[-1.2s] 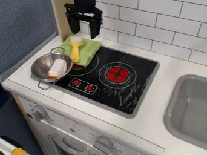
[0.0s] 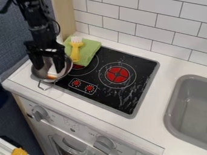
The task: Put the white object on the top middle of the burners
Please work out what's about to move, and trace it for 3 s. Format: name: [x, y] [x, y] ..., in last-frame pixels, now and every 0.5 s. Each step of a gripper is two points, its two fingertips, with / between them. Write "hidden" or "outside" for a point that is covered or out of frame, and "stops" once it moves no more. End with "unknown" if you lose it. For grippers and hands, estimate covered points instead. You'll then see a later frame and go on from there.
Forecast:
white and orange sushi: [56, 69] [54, 69] [61, 56] [84, 51] [105, 55] [108, 56] [108, 56]
black robot gripper: [39, 69]/[59, 72] [44, 74]/[63, 77] [52, 58]/[70, 63] [76, 53]/[92, 59] [98, 58]/[112, 62] [99, 54]/[114, 60] [97, 46]/[116, 52]

